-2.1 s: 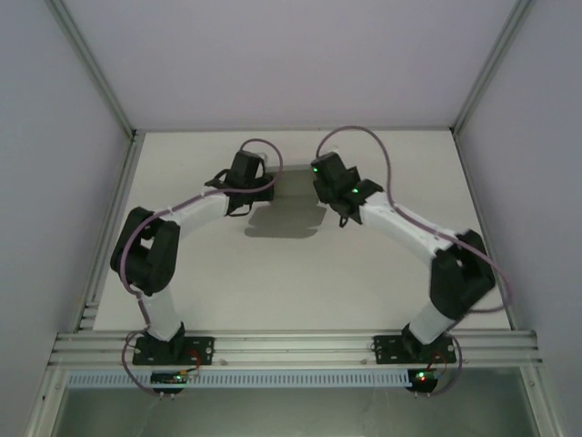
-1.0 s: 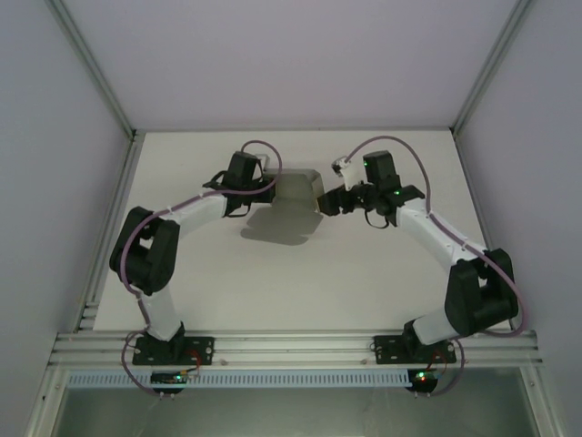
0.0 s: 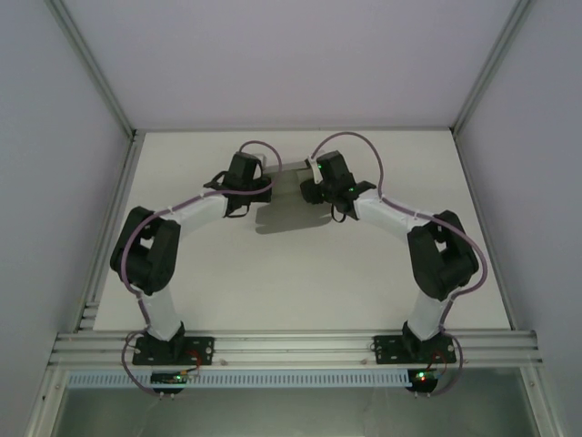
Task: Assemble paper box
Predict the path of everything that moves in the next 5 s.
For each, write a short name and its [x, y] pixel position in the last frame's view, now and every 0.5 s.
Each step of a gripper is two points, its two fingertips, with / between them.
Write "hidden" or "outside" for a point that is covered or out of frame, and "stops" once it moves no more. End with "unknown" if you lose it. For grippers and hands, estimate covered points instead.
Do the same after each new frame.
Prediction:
grey cardboard box: [292, 198] [297, 202] [304, 208] [307, 209] [306, 207] [306, 207] [306, 207] [299, 208] [279, 222] [272, 238] [277, 238]
robot's left gripper: [269, 184]/[270, 184] [274, 193]/[275, 194] [280, 196]/[281, 196] [285, 197]/[286, 197] [284, 196]/[285, 196] [285, 197]/[286, 197] [285, 192]/[286, 192] [281, 192]/[282, 192] [281, 186]/[281, 187] [285, 215]/[285, 216] [284, 220]/[284, 221]
robot's right gripper: [306, 184]/[318, 180] [317, 189]/[320, 188] [327, 189]/[329, 188] [330, 191]/[337, 190] [319, 187]/[338, 183] [326, 193]/[340, 190] [333, 184]/[335, 184] [328, 188]/[338, 187] [319, 188]/[350, 181] [370, 203]/[401, 208] [377, 209]/[406, 218]

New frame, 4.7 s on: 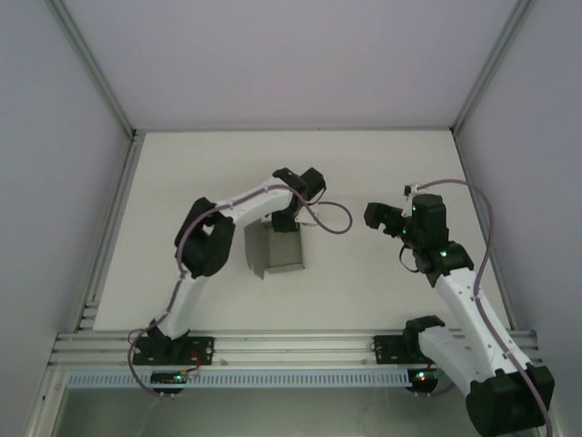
grey cardboard box: [275, 242] [279, 236] [283, 230] [284, 229] [284, 229] [285, 228] [286, 228] [297, 215] [297, 216] [294, 220] [290, 222]
robot's left gripper: [282, 219]/[282, 220] [284, 220]/[284, 222] [289, 192]/[293, 223] [281, 155]/[301, 185] [219, 199]/[249, 198] [254, 202]/[280, 207] [274, 207]/[275, 207] [275, 208]/[276, 208] [279, 205]/[279, 205] [278, 214]/[278, 214] [273, 208]/[273, 209]
robot's right gripper: [373, 205]/[403, 212] [378, 208]/[406, 217] [375, 210]/[401, 218] [359, 197]/[382, 199] [294, 191]/[309, 180] [302, 202]/[320, 194] [316, 197]/[336, 190] [337, 189]/[349, 189] [320, 195]/[324, 195] [307, 210]/[314, 207] [305, 205]/[309, 203]

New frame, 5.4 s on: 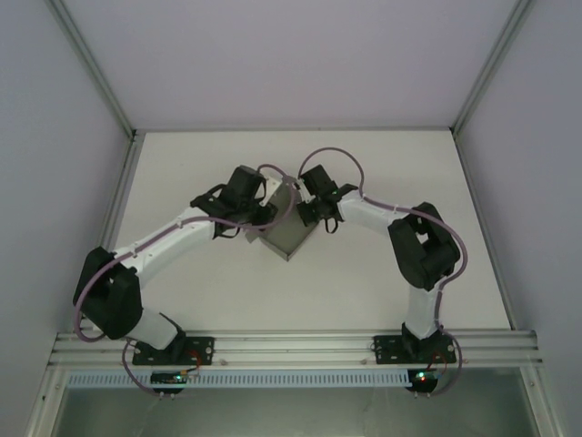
grey cardboard box: [285, 221] [290, 225] [294, 226] [293, 224] [290, 222] [309, 185] [300, 178] [291, 170] [312, 176] [314, 209] [310, 219]
robot's left gripper: [269, 203]/[275, 207] [258, 189]/[286, 205] [269, 198]/[283, 207] [280, 202]/[283, 205] [276, 191]/[291, 206] [202, 163]/[235, 166] [262, 186]/[280, 192] [257, 180]/[277, 181] [241, 186]/[267, 188] [204, 196]/[234, 194] [207, 197]/[237, 195]
robot's right gripper: [307, 209]/[308, 209] [315, 222]/[318, 220] [318, 222]/[324, 220] [315, 223]/[322, 221] [318, 225]/[320, 224] [326, 196]/[328, 196] [298, 191]/[300, 190] [294, 180]/[296, 180] [332, 187]/[334, 187] [342, 238]/[345, 238] [328, 231]/[351, 230]

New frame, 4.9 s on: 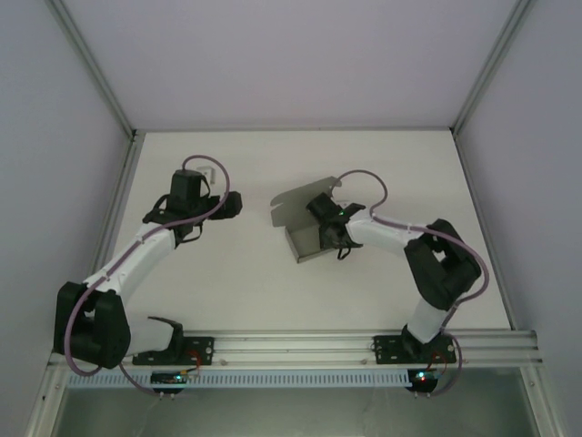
grey cardboard box: [310, 218] [310, 219] [310, 218] [306, 209] [302, 199] [305, 195] [308, 190] [309, 196] [303, 212] stops
robot's left gripper: [206, 197]/[236, 195] [218, 196]/[247, 197] [222, 197]/[250, 199] [223, 195]/[251, 198] [223, 195]/[251, 198] [220, 193]/[249, 196] [218, 194]/[247, 197] [218, 193]/[248, 196] [228, 193]/[257, 198] [233, 193]/[261, 199] [254, 185]/[277, 196]
robot's right gripper: [330, 237]/[351, 235] [331, 217]/[354, 214] [330, 220]/[341, 218] [329, 215]/[335, 214] [329, 210]/[331, 209] [331, 214]/[333, 214] [335, 212]/[337, 211] [335, 218]/[341, 216] [320, 218]/[341, 215] [338, 206]/[356, 208] [333, 209]/[344, 210]

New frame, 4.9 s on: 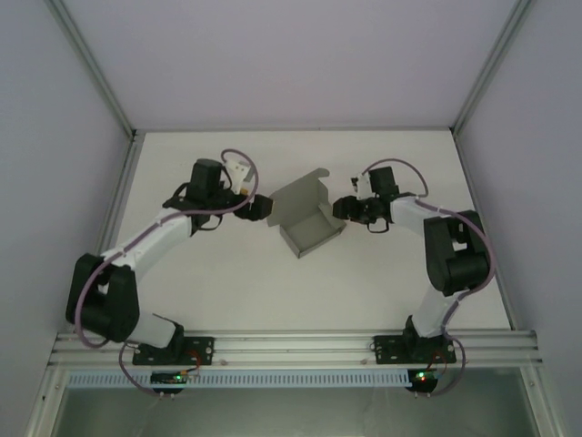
grey cardboard box: [305, 212] [305, 210] [307, 209] [306, 208] [306, 207] [308, 202] [311, 189] [300, 186] [290, 183] [290, 173] [312, 178]
robot's left gripper: [249, 189]/[273, 200] [281, 184]/[297, 196] [295, 188]/[297, 190] [296, 188]/[297, 188] [296, 188]/[296, 189] [286, 178]/[303, 192] [229, 162]/[258, 171] [270, 182]/[288, 194] [269, 176]/[287, 187] [256, 174]/[279, 182] [250, 189]/[273, 198]
robot's right gripper: [335, 209]/[346, 211] [330, 213]/[337, 214] [329, 217]/[335, 217] [333, 214]/[335, 214] [332, 216]/[338, 215] [333, 217]/[335, 217] [327, 192]/[329, 191] [308, 185]/[309, 184] [297, 179]/[299, 178] [298, 172]/[300, 172] [329, 187]/[331, 186]

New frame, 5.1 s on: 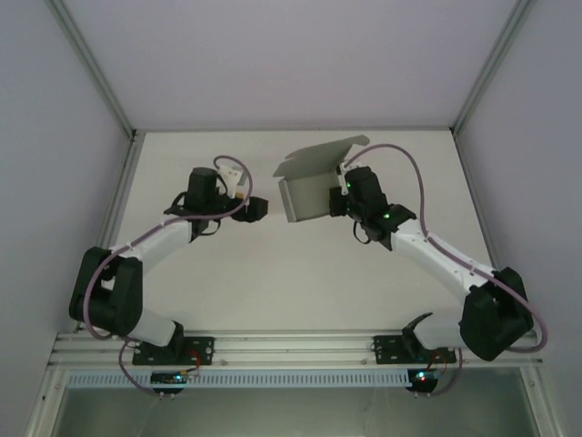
grey cardboard box: [316, 178] [306, 207] [308, 208] [309, 210] [309, 210] [296, 205] [286, 213] [287, 216] [291, 204] [291, 195] [288, 193]
robot's left gripper: [244, 193]/[268, 200] [215, 197]/[245, 201] [214, 196]/[244, 200] [221, 199]/[249, 203] [249, 184]/[273, 196] [275, 173]/[287, 187] [279, 187]/[278, 193] [284, 205]/[284, 205] [275, 179]/[275, 179] stops
robot's right gripper: [335, 189]/[336, 188] [334, 226]/[335, 226] [326, 230]/[343, 229] [326, 219]/[352, 217] [333, 204]/[350, 199] [326, 197]/[326, 197] [322, 211]/[322, 210] [325, 213]/[330, 200] [334, 207]/[347, 205] [315, 202]/[321, 200] [303, 209]/[311, 206]

